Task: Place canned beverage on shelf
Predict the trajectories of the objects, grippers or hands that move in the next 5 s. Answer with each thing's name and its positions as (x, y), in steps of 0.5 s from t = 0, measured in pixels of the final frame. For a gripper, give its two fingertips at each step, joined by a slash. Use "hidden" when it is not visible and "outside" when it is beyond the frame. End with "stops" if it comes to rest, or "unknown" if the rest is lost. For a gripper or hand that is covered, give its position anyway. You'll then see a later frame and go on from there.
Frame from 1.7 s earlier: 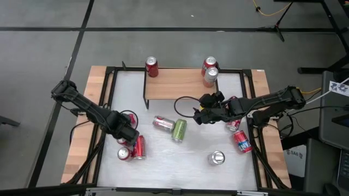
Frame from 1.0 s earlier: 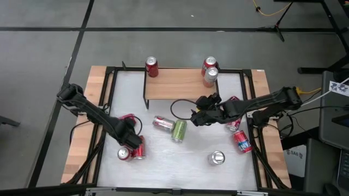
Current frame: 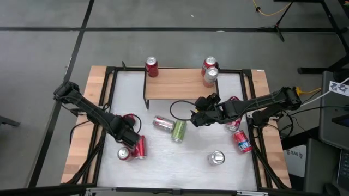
red Fanta can: (127, 139) (137, 128) (152, 113) (164, 98) (161, 93) (159, 87) (159, 85) stops
robot's left gripper: (120, 134)/(128, 140) (123, 127)/(131, 133) (143, 105)/(149, 112) (163, 84)/(165, 94) (159, 77)/(160, 87) (156, 77)/(155, 88) (157, 76)/(156, 88) (161, 74)/(160, 86) (162, 72)/(162, 85) (153, 69)/(154, 83) (134, 83)/(136, 97)
robot's right gripper: (191, 110)/(201, 100) (190, 110)/(199, 100) (186, 113)/(194, 102) (186, 125)/(189, 111) (186, 125)/(189, 112) (186, 125)/(189, 112) (186, 125)/(189, 112) (186, 125)/(189, 112) (186, 125)/(189, 111) (183, 124)/(187, 111) (172, 104)/(176, 89)

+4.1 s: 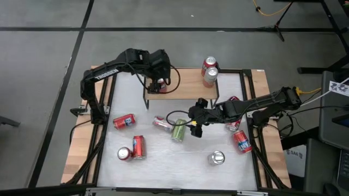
robot's left gripper: (163, 71)/(162, 84) (147, 71)/(148, 85) (134, 86)/(137, 100) (140, 98)/(142, 110) (142, 101)/(145, 113) stops
robot's right gripper: (186, 125)/(189, 111) (180, 124)/(184, 110) (170, 97)/(175, 82) (160, 81)/(165, 68) (156, 80)/(162, 68) (155, 83)/(161, 71) (154, 86)/(160, 74) (154, 84)/(160, 72) (156, 86)/(161, 73) stops

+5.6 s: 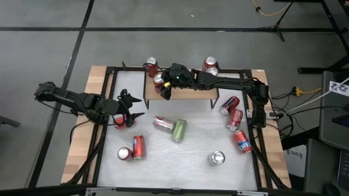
red Fanta can: (159, 84) (170, 79) (184, 72) (192, 68) (195, 66) (192, 67) (193, 67) (192, 68) stops
robot's right gripper: (157, 85)/(161, 76) (168, 80)/(173, 71) (181, 73)/(187, 63) (193, 66)/(200, 57) (193, 65)/(200, 58) (189, 67)/(196, 59) (190, 67)/(197, 59) (189, 68)/(197, 60) stops

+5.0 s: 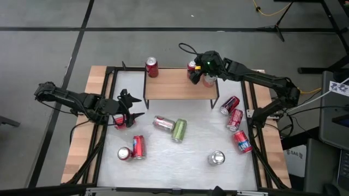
robot's right gripper: (189, 70)/(197, 61) (188, 71)/(197, 61) (187, 72)/(195, 61) (192, 59)/(202, 50) (209, 44)/(221, 39) (209, 49)/(220, 43) (208, 52)/(219, 46) (211, 44)/(222, 38) (194, 64)/(201, 52) (194, 68)/(203, 56) (192, 69)/(200, 57)

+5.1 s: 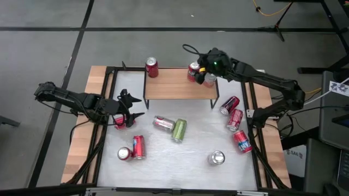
red Fanta can: (124, 121) (124, 121) (124, 121) (124, 121) (124, 121) (124, 122) (125, 123) (125, 125) (133, 125) (141, 125) (150, 109)
robot's left gripper: (142, 101)/(145, 113) (142, 101)/(145, 113) (142, 101)/(145, 113) (142, 102)/(145, 113) (140, 104)/(143, 114) (128, 108)/(132, 118) (127, 117)/(129, 126) (128, 120)/(131, 129) (132, 121)/(135, 129) (145, 120)/(147, 126) (152, 101)/(153, 110)
robot's right gripper: (192, 69)/(200, 57) (193, 67)/(202, 55) (194, 65)/(204, 53) (191, 68)/(201, 55) (185, 96)/(190, 80) (181, 116)/(183, 99) (177, 121)/(178, 105) (176, 123)/(177, 107) (175, 124)/(177, 107) (175, 124)/(177, 107) (171, 124)/(172, 108)

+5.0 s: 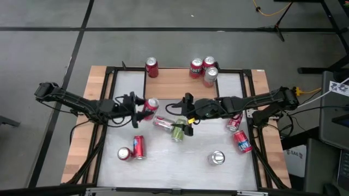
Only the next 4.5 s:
red Fanta can: (150, 109) (159, 95) (180, 90) (187, 89) stops
robot's left gripper: (152, 101)/(153, 110) (159, 87)/(162, 96) (182, 82)/(185, 91) (190, 82)/(193, 90) stops
robot's right gripper: (171, 124)/(172, 108) (172, 113)/(176, 96) (182, 100)/(187, 83) (191, 95)/(198, 80) (190, 87)/(198, 75) (187, 87)/(196, 76) (187, 90)/(196, 80) (186, 91)/(195, 80) (184, 92)/(192, 82) (185, 91)/(191, 83)

